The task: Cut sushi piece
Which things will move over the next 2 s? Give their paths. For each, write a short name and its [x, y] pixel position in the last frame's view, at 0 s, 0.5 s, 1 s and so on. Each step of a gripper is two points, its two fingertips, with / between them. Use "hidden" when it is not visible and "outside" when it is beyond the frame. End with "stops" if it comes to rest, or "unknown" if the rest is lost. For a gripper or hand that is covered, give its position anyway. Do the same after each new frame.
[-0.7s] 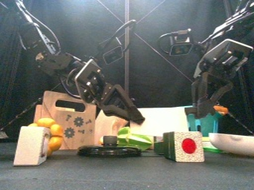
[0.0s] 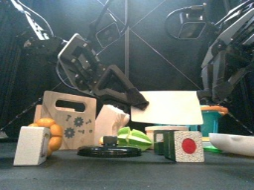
wooden toy cleaver: [169, 107] [171, 110] [172, 114] [171, 114] [170, 113]
left gripper: [148, 104]/[144, 109] [150, 109]/[146, 113] [151, 113]/[148, 118] [150, 113]/[146, 118] [149, 112]/[144, 117]
right gripper: [210, 104]/[216, 105] [210, 107]/[217, 106] [210, 109]/[217, 108] stops

